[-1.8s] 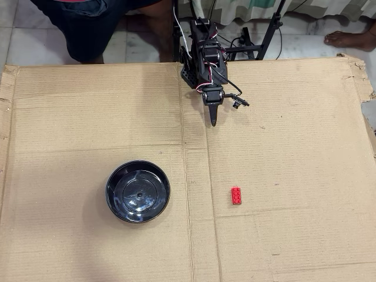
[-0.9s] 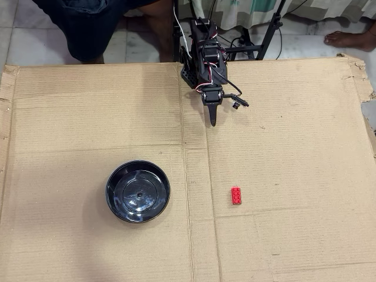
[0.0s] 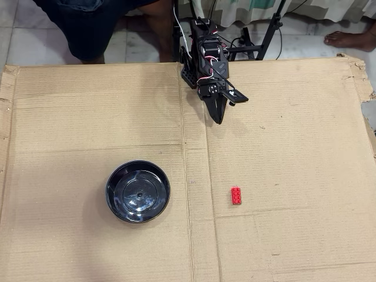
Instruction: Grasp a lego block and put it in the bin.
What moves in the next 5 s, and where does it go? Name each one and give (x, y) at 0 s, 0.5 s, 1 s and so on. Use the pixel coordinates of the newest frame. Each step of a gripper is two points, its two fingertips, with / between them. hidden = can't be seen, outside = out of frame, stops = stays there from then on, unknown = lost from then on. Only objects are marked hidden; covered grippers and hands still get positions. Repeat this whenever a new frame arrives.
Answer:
red lego block: (236, 196) (236, 196) (236, 196) (236, 196) (236, 196) (236, 196) hidden hidden (244, 196) (238, 198) (221, 202)
gripper: (218, 124)/(218, 124) (225, 123)/(222, 123) (240, 137)/(225, 140) (252, 169)/(237, 170) (250, 185)/(236, 184) (249, 197)/(235, 196) (247, 197)/(220, 195) (250, 198)/(225, 196) (250, 203)/(244, 203) (243, 207)/(236, 206) (227, 210)/(220, 209)

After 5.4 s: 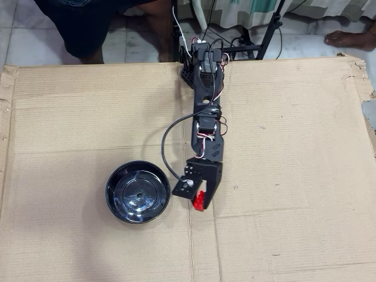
red lego block: (199, 200) (161, 194) (142, 188) (136, 189) (133, 197) (132, 200) stops
gripper: (204, 209)/(197, 207) (166, 203)/(159, 201) (145, 196)/(138, 194) (138, 194)/(122, 188) (140, 193)/(116, 185) (164, 181)/(140, 177) (198, 177)/(173, 177) (222, 164)/(208, 166) (234, 144)/(223, 148) (222, 129)/(220, 129) (216, 120)/(216, 120)

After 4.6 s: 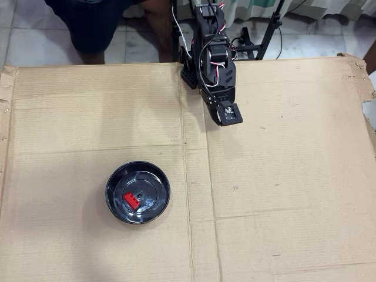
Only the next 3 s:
gripper: (220, 126)/(220, 126) (216, 119)/(216, 119) (214, 121)/(214, 121) (213, 123)/(213, 123) (211, 115)/(211, 115) stops

